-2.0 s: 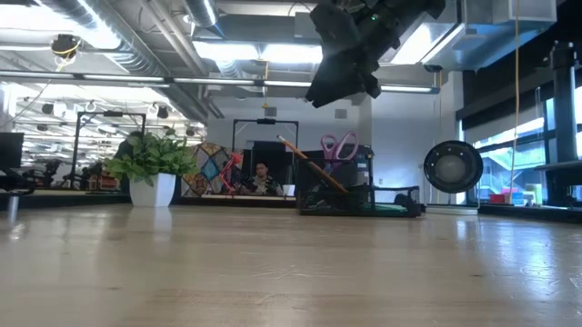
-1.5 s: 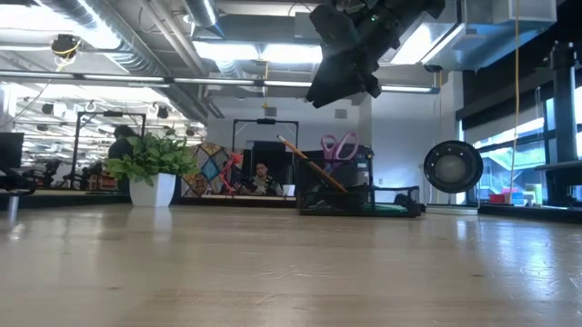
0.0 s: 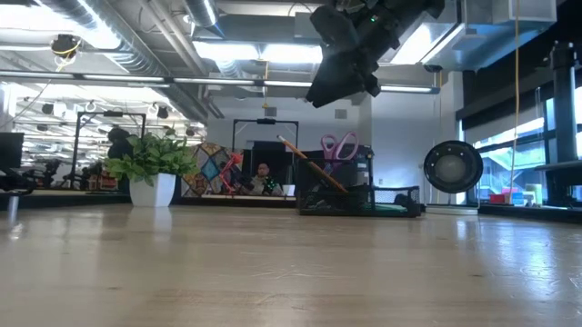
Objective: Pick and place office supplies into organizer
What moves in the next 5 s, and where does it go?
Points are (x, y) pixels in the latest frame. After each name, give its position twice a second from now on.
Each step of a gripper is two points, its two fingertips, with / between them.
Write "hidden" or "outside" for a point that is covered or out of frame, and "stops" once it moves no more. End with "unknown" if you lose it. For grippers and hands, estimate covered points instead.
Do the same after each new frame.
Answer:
yellow pencil: hidden (1, 254) (104, 162) (161, 101) (240, 62) (247, 62) (251, 63) (251, 63) (251, 63) (252, 66) (256, 65)
robot's left gripper: outside outside (74, 167)/(72, 168) (180, 78)/(179, 79) (227, 55)/(227, 56) (239, 54)/(239, 55) stops
robot's right gripper: (308, 101)/(313, 106) (308, 102)/(315, 107) (306, 99)/(313, 107) (283, 63)/(289, 76) (276, 46)/(280, 61) (265, 13)/(271, 44) (233, 20)/(239, 47) (212, 23)/(220, 49) (206, 22)/(214, 47) stops

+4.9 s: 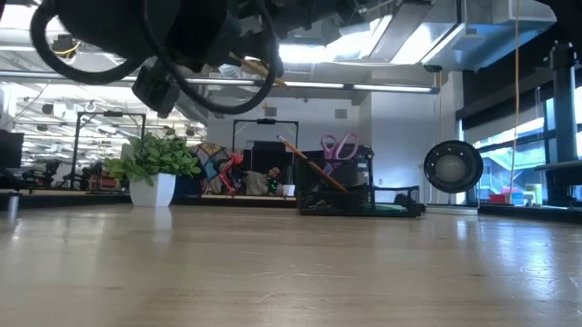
yellow pencil: (252, 66) (270, 62) (270, 63) (267, 66) (268, 67) (270, 68) (281, 77) (295, 87) (302, 126) (306, 156) (309, 166)
robot's left gripper: (241, 58)/(240, 59) (250, 50)/(249, 51) (250, 50)/(249, 51) (248, 51)/(244, 62) (227, 69)/(221, 88) (168, 100)/(169, 115) (144, 116)/(147, 121) (192, 79)/(192, 71) (212, 87)/(214, 81) (210, 97)/(213, 92) (205, 106)/(209, 102)
robot's right gripper: (206, 23)/(214, 49) (208, 29)/(213, 46) (210, 35)/(211, 38) (211, 37)/(212, 41) (215, 45)/(217, 48) (230, 46)/(230, 49) (236, 44)/(237, 47) (263, 66)/(264, 68) (270, 101)/(272, 103) (273, 130)/(275, 131) (278, 143)/(280, 144)

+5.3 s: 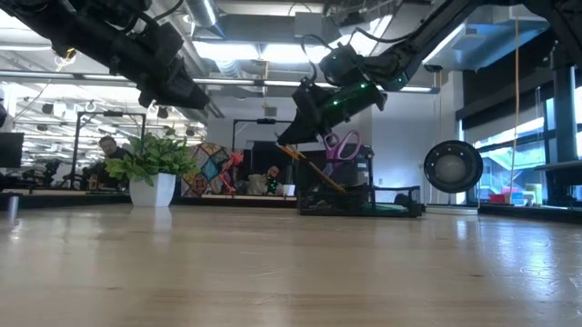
robot's left gripper: (205, 107)/(209, 103) (203, 110)/(207, 107) (204, 104)/(207, 99) (174, 81)/(176, 76) (153, 85)/(156, 79) (151, 118)/(155, 113) stops
robot's right gripper: (278, 143)/(280, 144) (278, 137)/(283, 142) (304, 70)/(310, 79) (358, 36)/(359, 49) (403, 44)/(399, 58) (419, 58)/(414, 72) (425, 61)/(420, 74) (431, 50)/(424, 65) (437, 60)/(432, 75) (448, 58)/(444, 72) (445, 75)/(442, 87)

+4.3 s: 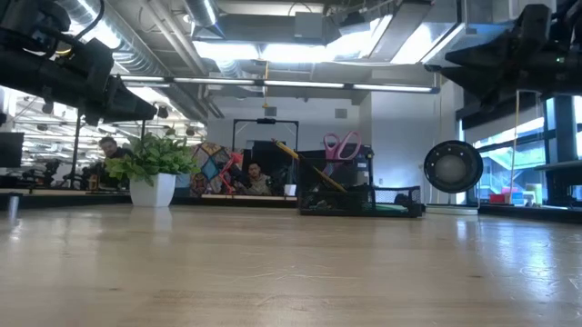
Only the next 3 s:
robot's right gripper: (443, 58)/(439, 72) (447, 64)/(443, 76) (445, 76)/(442, 88) stops

